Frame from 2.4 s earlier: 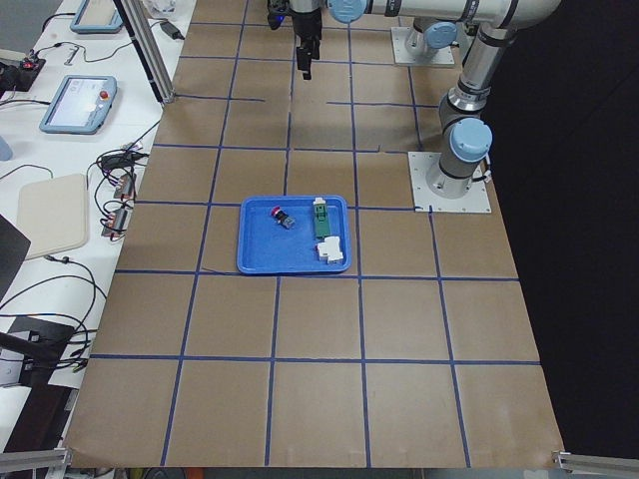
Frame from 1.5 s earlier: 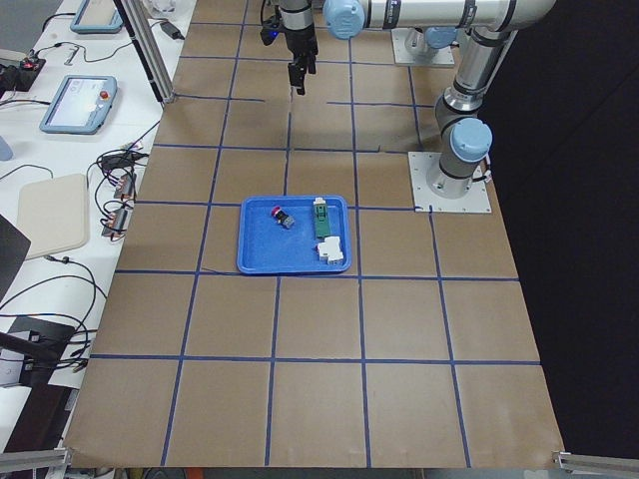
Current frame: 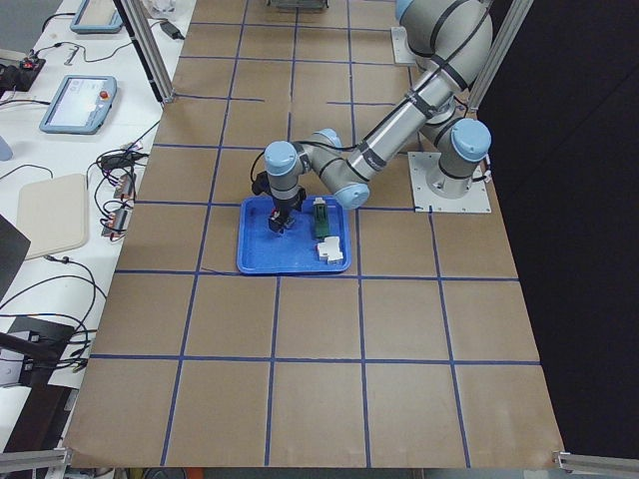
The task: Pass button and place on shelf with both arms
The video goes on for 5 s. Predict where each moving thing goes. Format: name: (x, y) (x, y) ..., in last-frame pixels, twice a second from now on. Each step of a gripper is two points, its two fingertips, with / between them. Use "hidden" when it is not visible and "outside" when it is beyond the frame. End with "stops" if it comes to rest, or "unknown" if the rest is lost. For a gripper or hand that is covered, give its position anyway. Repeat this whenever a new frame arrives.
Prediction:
red and black push button: (283, 217) (283, 217) (277, 192) (268, 153) (264, 132) hidden hidden hidden hidden hidden hidden
robot's left gripper: (282, 229)/(299, 210) (282, 230)/(296, 213) (276, 223)/(284, 215) (260, 172)/(271, 167) (266, 112)/(277, 109) (279, 70)/(290, 68) (293, 36)/(303, 33) (299, 11)/(309, 10) outside outside outside

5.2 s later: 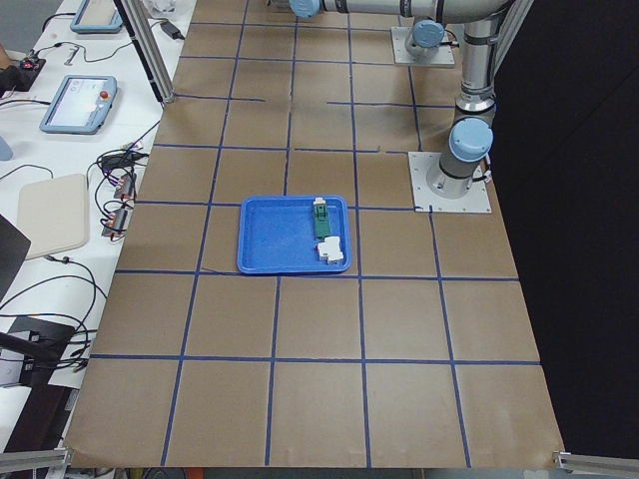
robot's left gripper: outside outside outside outside outside (290, 18)/(313, 9) (289, 46)/(309, 34) (293, 58)/(311, 44) (300, 63)/(307, 45) (305, 61)/(308, 42) (305, 59)/(308, 40)

